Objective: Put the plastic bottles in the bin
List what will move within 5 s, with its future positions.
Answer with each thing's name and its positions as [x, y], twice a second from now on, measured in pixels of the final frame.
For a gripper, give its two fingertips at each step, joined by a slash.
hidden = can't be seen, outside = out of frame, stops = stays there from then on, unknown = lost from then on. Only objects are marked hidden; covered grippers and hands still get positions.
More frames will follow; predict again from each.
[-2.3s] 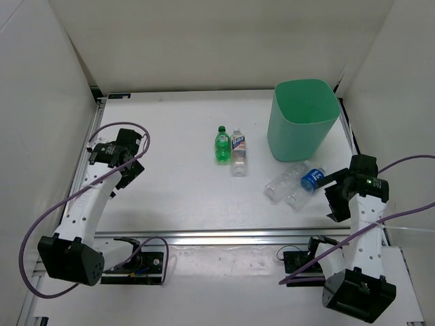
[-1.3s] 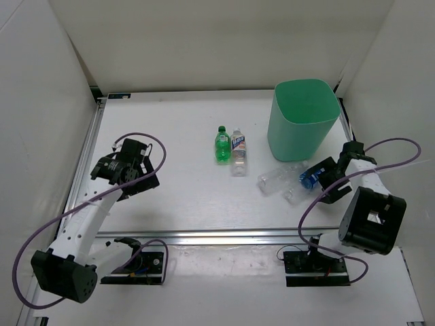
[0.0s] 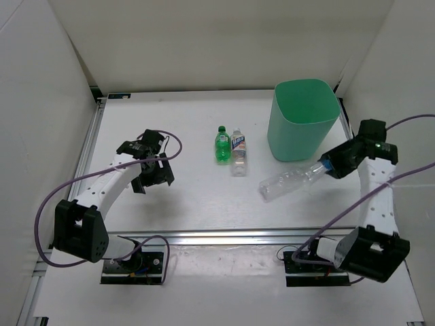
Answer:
clear bottle with blue label: [321, 168] [311, 129] [293, 108] hidden hidden hidden hidden hidden hidden hidden hidden
clear unlabelled bottle: [283, 184] [288, 190] [292, 195] [292, 194] [291, 193] [295, 194] [325, 127] [310, 104] [301, 112] stops
robot's left gripper: [145, 191]/[168, 184] [147, 189]/[170, 182] [144, 189]/[167, 183] [146, 187]/[169, 181] [146, 191]/[169, 185] [145, 195]/[168, 189] [147, 192]/[169, 186] [159, 170]/[181, 163] [179, 141]/[196, 127] [209, 138]/[223, 126] [207, 152]/[223, 145]
robot's right gripper: [320, 161]/[326, 172] [325, 82]/[331, 92] [311, 93]/[327, 114] [307, 167]/[318, 190] [295, 176]/[305, 197] [294, 185]/[301, 198] [333, 107]/[343, 123] [330, 79]/[347, 98] [326, 93]/[345, 113] [317, 113]/[337, 132] [317, 116]/[337, 134]

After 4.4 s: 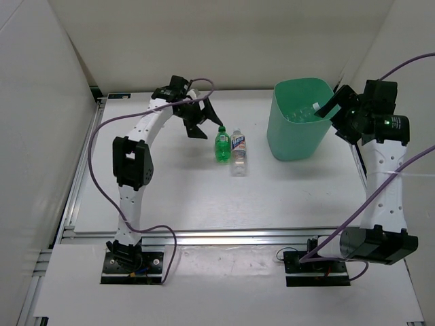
green bottle: [222, 145] [222, 143] [222, 142] [223, 142] [224, 130] [229, 96] [248, 74] [275, 72] [283, 80] [285, 89] [291, 106]
robot's left gripper: [207, 137]/[221, 125] [207, 152]/[222, 145] [208, 149]/[225, 141] [214, 146]/[230, 137] [220, 150]/[232, 143] [220, 143]/[231, 137] [249, 72]/[254, 64] [280, 87]/[282, 78] [288, 93]/[291, 83] [287, 103]/[291, 93] [287, 103]/[293, 88]
robot's right gripper: [317, 113]/[337, 131] [317, 115]/[338, 133] [318, 120]/[339, 137] [317, 123]/[338, 141] [315, 125]/[336, 142] [314, 127]/[335, 144] [316, 127]/[337, 145] [322, 131]/[344, 149] [332, 141]/[357, 159] [335, 143]/[361, 161] [337, 142]/[364, 161]

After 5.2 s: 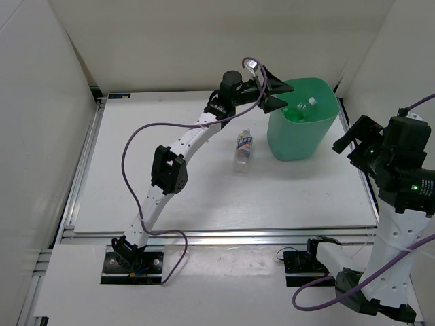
clear bottle with white, blue and orange label: [243, 151] [243, 151] [243, 151] [242, 151] [237, 151] [233, 151] [237, 131] [243, 124] [249, 127] [261, 120] [300, 99]
robot's left gripper: [287, 103]/[293, 89] [240, 106]/[253, 99] [224, 151]/[243, 147] [231, 153]/[250, 150] [233, 166]/[249, 163] [229, 168]/[244, 163] [233, 136]/[245, 130] [240, 146]/[249, 140] [246, 151]/[254, 144] [244, 155]/[253, 145] [226, 156]/[234, 145]
robot's right gripper: [337, 143]/[363, 161] [330, 141]/[356, 158] [324, 138]/[348, 155] [321, 140]/[344, 156] [321, 140]/[345, 156] [319, 141]/[342, 157] [285, 129]/[294, 144] [265, 107]/[269, 120] [245, 110]/[249, 120] [249, 103]/[254, 111] [307, 71]/[314, 83]

